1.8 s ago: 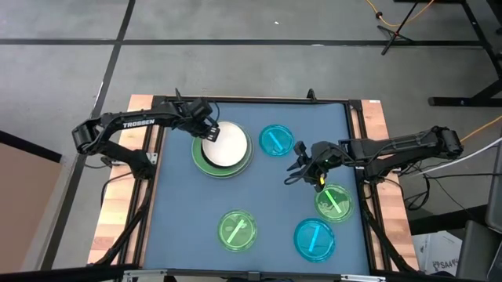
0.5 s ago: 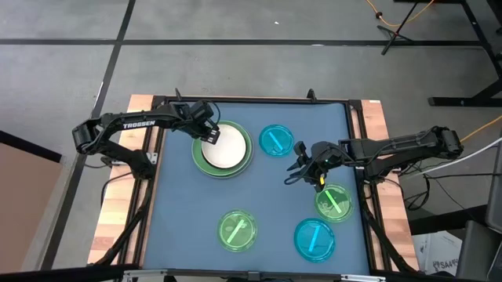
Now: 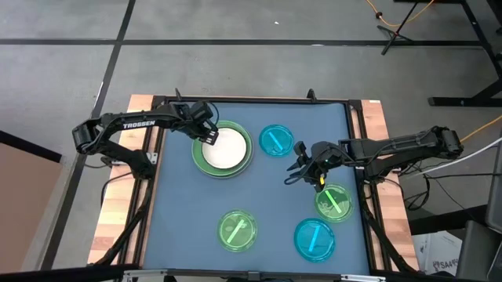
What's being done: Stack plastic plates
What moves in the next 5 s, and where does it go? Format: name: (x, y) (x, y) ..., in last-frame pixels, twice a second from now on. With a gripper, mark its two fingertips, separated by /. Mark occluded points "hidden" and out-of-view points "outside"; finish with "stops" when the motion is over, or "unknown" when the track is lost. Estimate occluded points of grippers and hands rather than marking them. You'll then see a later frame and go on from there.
robot's left gripper: (203, 136)/(207, 137) (203, 134)/(207, 136) (215, 137)/(219, 139) (233, 143)/(236, 145) (234, 150)/(237, 153) stops
robot's right gripper: (290, 175)/(288, 171) (290, 175)/(288, 171) (289, 168)/(287, 164) (287, 158)/(286, 153) (287, 160)/(286, 156) (288, 158)/(287, 154) (286, 156)/(285, 152) stops

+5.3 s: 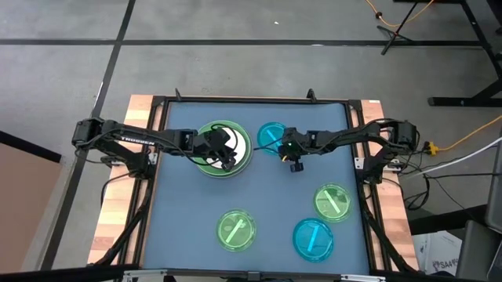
small translucent blue plate: (274, 138) (272, 138) (275, 136) (276, 136) (275, 136) (273, 138) (271, 141) (266, 139) (259, 136) (253, 135) (247, 136)
robot's left gripper: (234, 151)/(237, 154) (234, 151)/(236, 154) (234, 151)/(236, 154) (234, 151)/(237, 154) (240, 156)/(241, 161) (242, 156)/(243, 161) (242, 156)/(243, 161) (242, 156)/(243, 161) (243, 156)/(244, 161) (244, 160)/(245, 165) (237, 176)/(236, 182)
robot's right gripper: (284, 154)/(283, 150) (283, 153)/(283, 151) (283, 152)/(283, 152) (283, 151)/(283, 151) (281, 150)/(281, 150) (280, 151)/(280, 151) (280, 152)/(280, 152) (273, 154)/(273, 154) (268, 149)/(268, 149) (265, 150)/(265, 150) (259, 150)/(259, 150)

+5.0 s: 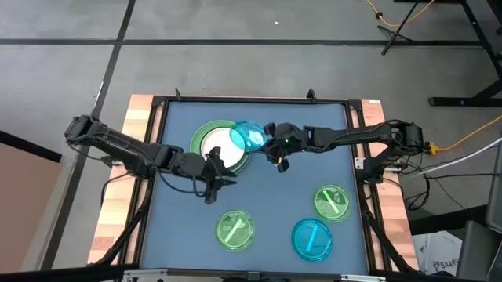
small translucent blue plate: (247, 136) (238, 139) (224, 141) stops
robot's left gripper: (237, 176)/(236, 182) (234, 185)/(233, 191) (234, 186)/(233, 191) (232, 190)/(231, 195) (232, 189)/(231, 195) (232, 189)/(231, 195) (232, 189)/(231, 195) (232, 189)/(231, 195) (234, 187)/(234, 192) (233, 203)/(234, 207) (225, 204)/(228, 208)
robot's right gripper: (259, 150)/(259, 150) (253, 152)/(253, 152) (237, 151)/(237, 151) (236, 152)/(236, 152) (237, 155)/(237, 155) (238, 156)/(237, 154) (239, 155)/(237, 152) (252, 149)/(251, 145) (285, 147)/(284, 144) (309, 158)/(308, 154) (311, 166)/(311, 162)

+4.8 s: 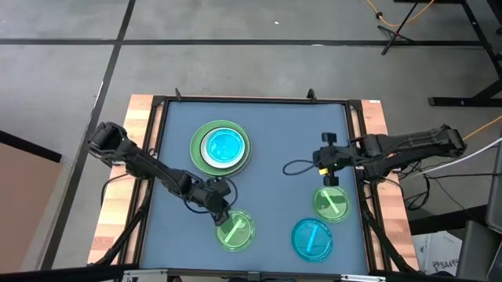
translucent green plate: (235, 230) (235, 230) (235, 230) (235, 230) (235, 230) (237, 223) (241, 207) (245, 192) (242, 172) (229, 147) (224, 145)
robot's left gripper: (229, 204)/(231, 208) (224, 208)/(226, 212) (225, 208)/(227, 212) (226, 212)/(228, 215) (226, 211)/(228, 215) (227, 214)/(227, 214) (230, 211)/(230, 211) (238, 188)/(238, 188) (234, 154)/(234, 154) (222, 136)/(222, 136) (215, 132)/(215, 132)

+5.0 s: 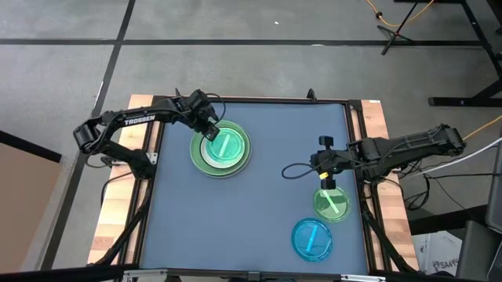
robot's right gripper: (310, 166)/(310, 162) (310, 166)/(310, 162) (310, 166)/(310, 162) (310, 166)/(310, 162) (310, 166)/(310, 162) (310, 166)/(310, 162) (311, 171)/(311, 167) (316, 179)/(316, 175) (318, 182)/(318, 179) (317, 187)/(317, 183) (318, 189)/(317, 185)

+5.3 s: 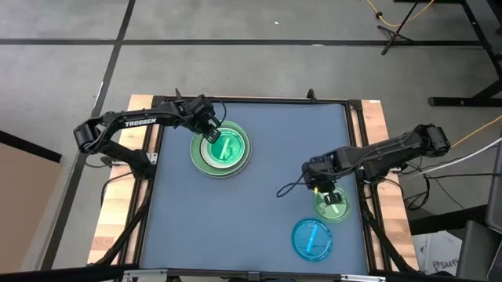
translucent green plate: (332, 202) (332, 202) (332, 203) (333, 205) (333, 206) (333, 206) (332, 207) (318, 196) (295, 178) (278, 166) (271, 159)
robot's left gripper: (211, 130)/(214, 133) (213, 133)/(216, 136) (213, 133)/(216, 136) (213, 133)/(216, 136) (213, 133)/(216, 136) (213, 133)/(216, 136) (213, 133)/(216, 136) (214, 133)/(217, 136) (223, 133)/(225, 135) (236, 138)/(239, 141) (240, 144)/(243, 147)
robot's right gripper: (318, 190)/(317, 186) (315, 191)/(314, 187) (317, 192)/(315, 189) (316, 193)/(314, 190) (319, 195)/(317, 192) (319, 195)/(317, 192) (318, 192)/(318, 192) (310, 185)/(310, 185) (290, 160)/(290, 160) (279, 148)/(279, 148) (278, 143)/(278, 143)

